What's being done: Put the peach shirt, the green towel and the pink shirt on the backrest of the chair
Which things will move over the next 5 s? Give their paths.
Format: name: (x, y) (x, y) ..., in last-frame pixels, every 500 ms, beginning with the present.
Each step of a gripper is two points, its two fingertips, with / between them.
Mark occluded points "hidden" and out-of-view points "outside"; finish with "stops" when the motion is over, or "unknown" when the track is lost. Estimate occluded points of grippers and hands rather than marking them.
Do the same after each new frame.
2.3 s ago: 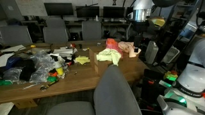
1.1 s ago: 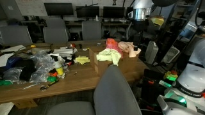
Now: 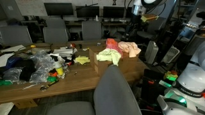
gripper: (134, 35)/(128, 38) (134, 35)/(127, 38) (133, 38)/(126, 41) (132, 42)/(126, 44) (131, 46)/(125, 48) (132, 47)/(126, 50) (133, 45)/(126, 47) (131, 46)/(127, 48) (129, 49)/(128, 49) (132, 48)/(131, 48) (138, 42)/(137, 43)

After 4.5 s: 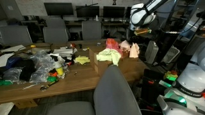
peach shirt: (130, 49) (133, 47) (131, 46) (128, 46) (126, 46) (119, 47) (113, 53) (112, 59) (113, 64) (115, 69) (117, 71)
gripper: (132, 47)/(131, 48) (138, 42)/(137, 42) (138, 36)/(137, 37) (135, 33)/(134, 34) (133, 29)/(132, 31) (126, 25)/(126, 27) (119, 30)/(119, 33) (116, 38)/(116, 41) (119, 46)/(119, 48) (125, 52)/(125, 53) (128, 56)/(128, 58)

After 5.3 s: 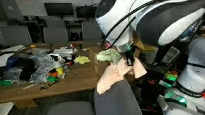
peach shirt: (119, 73) (121, 76) (119, 77) (116, 78) (114, 79) stops
gripper: (132, 60)/(132, 62) (136, 66)/(137, 67) (138, 67)/(138, 69) (137, 63)/(137, 72) (135, 59)/(136, 71) (129, 46)/(126, 56) (117, 33)/(112, 40) (109, 34)/(103, 39) (109, 41)/(102, 45) (111, 46)/(104, 50) (113, 49)/(105, 53)

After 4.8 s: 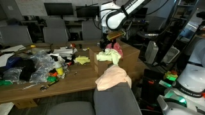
light green towel: (110, 56) (110, 56) (110, 56) (110, 56) (110, 57) (109, 57) (108, 56) (106, 52) (105, 49) (105, 46) (103, 49)
gripper: (112, 48)/(105, 52) (113, 50)/(105, 54) (114, 51)/(106, 54) (115, 52)/(107, 56) (115, 54)/(107, 57) (112, 55)/(110, 56) (110, 55)/(110, 56) (108, 48)/(107, 48) (107, 41)/(107, 41) (107, 36)/(107, 36) (105, 37)/(105, 37)

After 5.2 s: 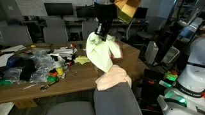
light green towel: (102, 51) (99, 55) (97, 64) (102, 74) (105, 80) (108, 77) (112, 75) (116, 74) (117, 74) (117, 76) (116, 78)
gripper: (104, 39)/(104, 39) (101, 42)/(100, 42) (98, 48)/(98, 49) (101, 59)/(101, 60) (105, 67)/(105, 67) (109, 62)/(109, 63) (114, 60)/(114, 61) (119, 61)/(118, 61) (122, 60)/(122, 61) (122, 62)/(122, 62) (122, 61)/(121, 66)

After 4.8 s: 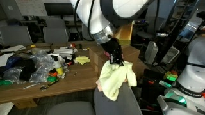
gripper: (122, 63)/(122, 65) (122, 58)/(120, 67) (124, 50)/(119, 60) (131, 39)/(128, 47) (131, 30)/(129, 38) (126, 30)/(125, 37) (120, 33)/(118, 39) (116, 38)/(114, 44) (112, 42)/(110, 47) (111, 45)/(108, 50) (112, 50)/(109, 54)

